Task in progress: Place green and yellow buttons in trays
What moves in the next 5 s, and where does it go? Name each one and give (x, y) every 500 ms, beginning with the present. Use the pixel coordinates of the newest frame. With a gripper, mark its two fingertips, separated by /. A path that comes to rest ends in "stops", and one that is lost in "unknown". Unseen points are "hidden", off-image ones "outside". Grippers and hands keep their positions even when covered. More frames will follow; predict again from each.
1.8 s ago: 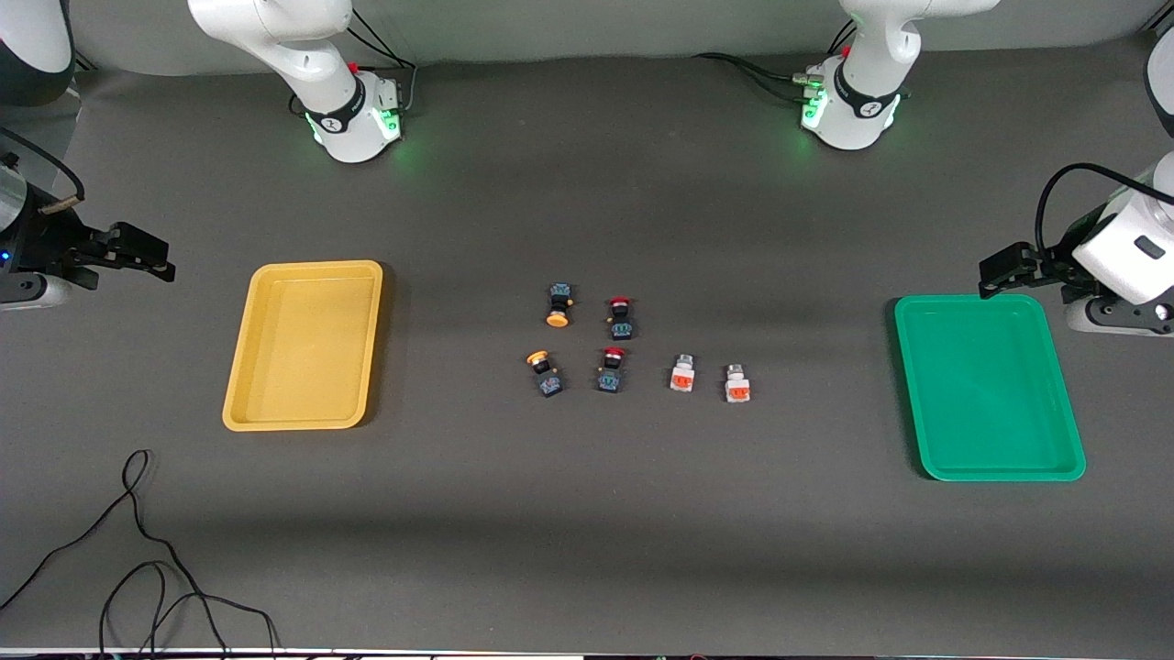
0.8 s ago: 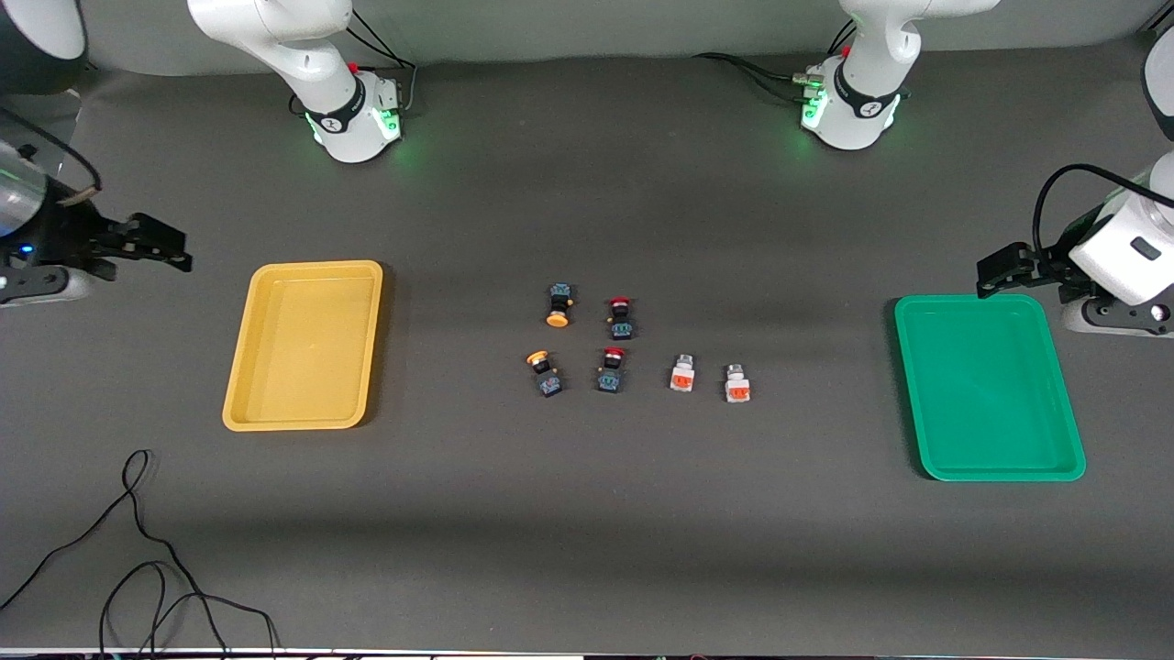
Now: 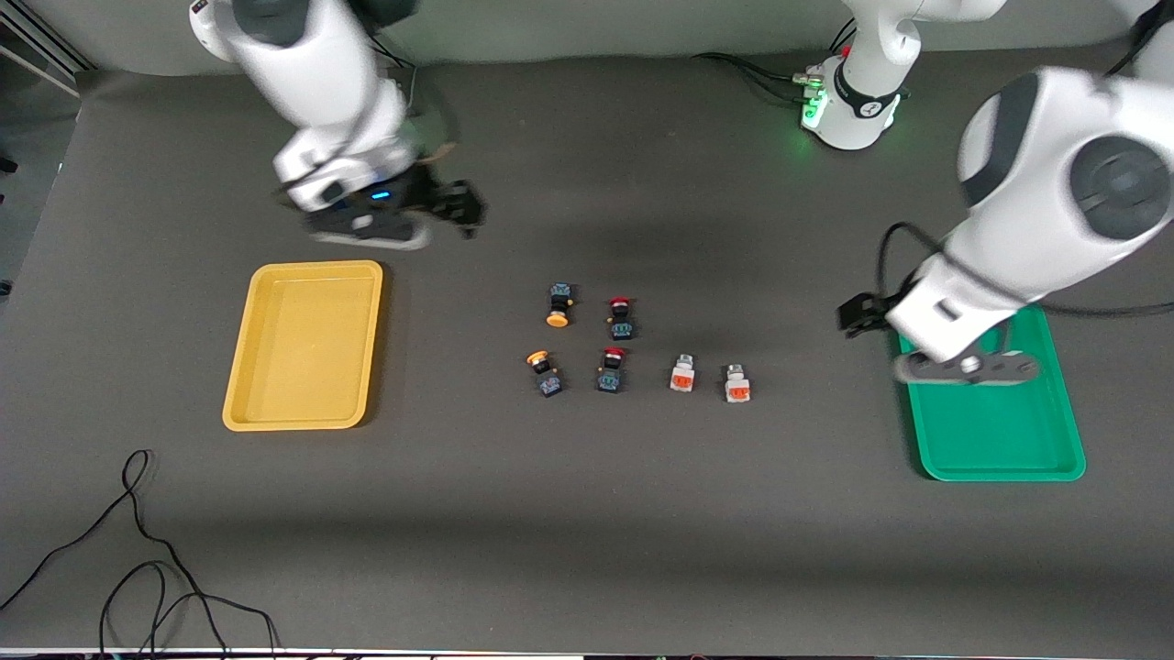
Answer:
black button with yellow cap: (560, 304) (560, 304) (560, 304) (560, 304) (560, 304) (560, 303) (509, 302) (420, 302) (314, 305) (216, 316) (226, 330)
white and orange button switch: (737, 383) (737, 383) (737, 383) (737, 383) hidden hidden hidden hidden (972, 328) (1065, 343) (1058, 366)
robot's left gripper: (854, 331)/(924, 331) (765, 375)/(825, 375) (726, 392)/(778, 392) (718, 400)/(767, 399) (709, 389)/(756, 389) (717, 389)/(747, 389) (744, 383)/(767, 382) (847, 336)/(876, 332) (955, 338)/(987, 333) (1074, 344)/(1105, 343) (1042, 368)/(1067, 368)
robot's right gripper: (402, 228)/(465, 234) (502, 205)/(559, 216) (512, 255)/(562, 265) (525, 287)/(570, 297) (537, 304)/(578, 312) (548, 312)/(563, 315) (543, 299)/(559, 302) (499, 264)/(520, 268) (300, 315)/(322, 314) (167, 322)/(188, 318) (223, 337)/(241, 334)

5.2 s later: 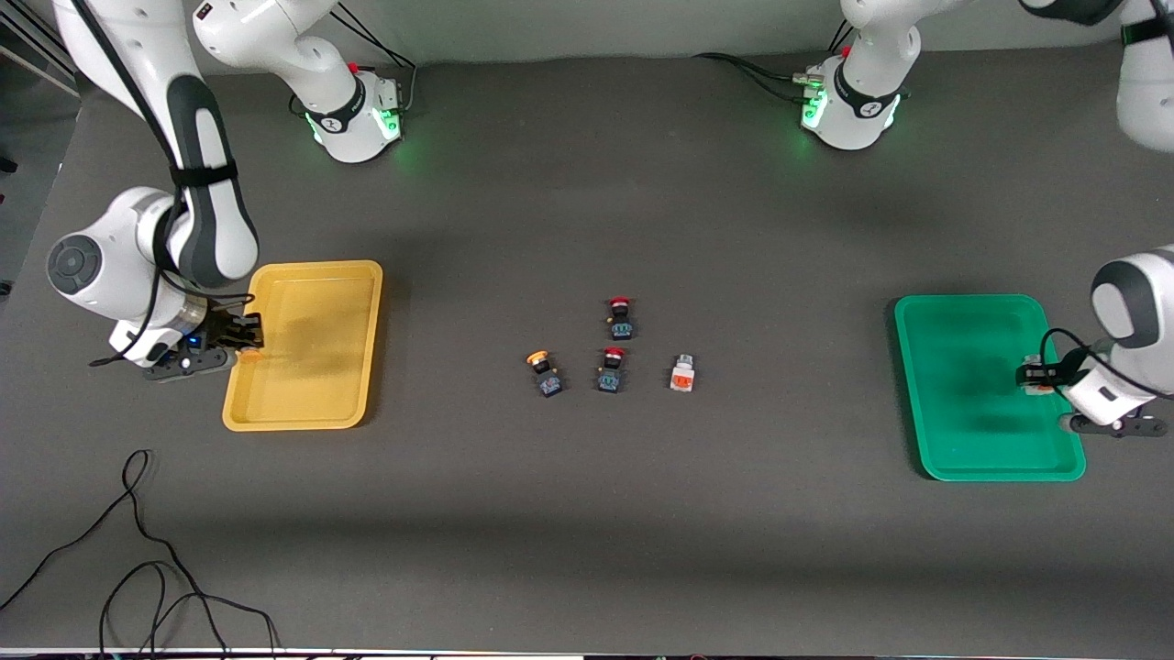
black button with yellow cap: (246, 337) (267, 347) (275, 350) (275, 350) (275, 350) (275, 350) (275, 350) (275, 350) (275, 350) (275, 350) hidden
black button with yellow cap: (545, 374) (545, 374) (545, 374) (545, 374) (545, 374) (545, 374) (545, 374) (545, 374) (537, 373) (478, 359) (357, 348)
white and orange button switch: (682, 374) (682, 374) (682, 374) (682, 374) (682, 374) (682, 374) hidden hidden (688, 370) (745, 352) (883, 334)
robot's left gripper: (1021, 380)/(1045, 380) (1007, 388)/(1042, 388) (1036, 353)/(1095, 356) (1046, 319)/(1116, 323) (870, 345)/(931, 337) (720, 374)/(775, 362) (664, 388)/(713, 381) (662, 386)/(707, 382) (676, 387)/(697, 385) (732, 377)/(755, 373) (865, 350)/(894, 346)
robot's right gripper: (240, 346)/(257, 342) (257, 357)/(277, 352) (225, 370)/(272, 357) (223, 385)/(280, 372) (396, 377)/(452, 370) (497, 368)/(550, 354) (516, 385)/(564, 372) (527, 390)/(562, 381) (532, 391)/(552, 386) (481, 376)/(505, 373) (337, 367)/(363, 365)

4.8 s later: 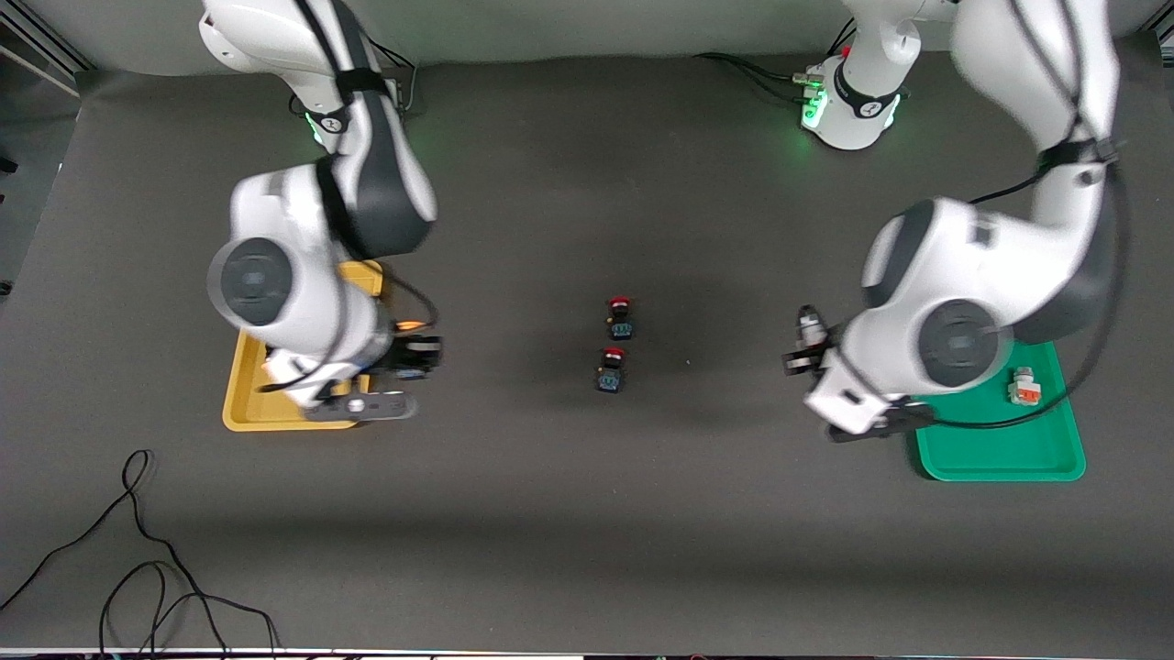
black button with yellow cap: (409, 350) (273, 345) (308, 354) (336, 361) stops
white and orange button switch: (813, 332) (1000, 340) (1005, 372) (968, 376) stops
robot's left gripper: (805, 359)/(832, 353) (993, 355)/(1022, 355) (992, 385)/(1016, 387) (956, 388)/(978, 390) (953, 389)/(997, 392) (1031, 324)/(1099, 327) (1084, 244)/(1165, 246) (1055, 245)/(1133, 252) (1015, 243)/(1093, 256) (986, 273)/(1068, 288) (973, 267)/(1052, 282)
robot's right gripper: (397, 367)/(423, 365) (263, 358)/(288, 356) (301, 363)/(322, 362) (326, 368)/(346, 367) (301, 368)/(347, 364) (257, 359)/(311, 350) (231, 343)/(293, 329) (190, 319)/(256, 307) (141, 292)/(207, 282) (104, 277)/(169, 273) (97, 277)/(165, 274)

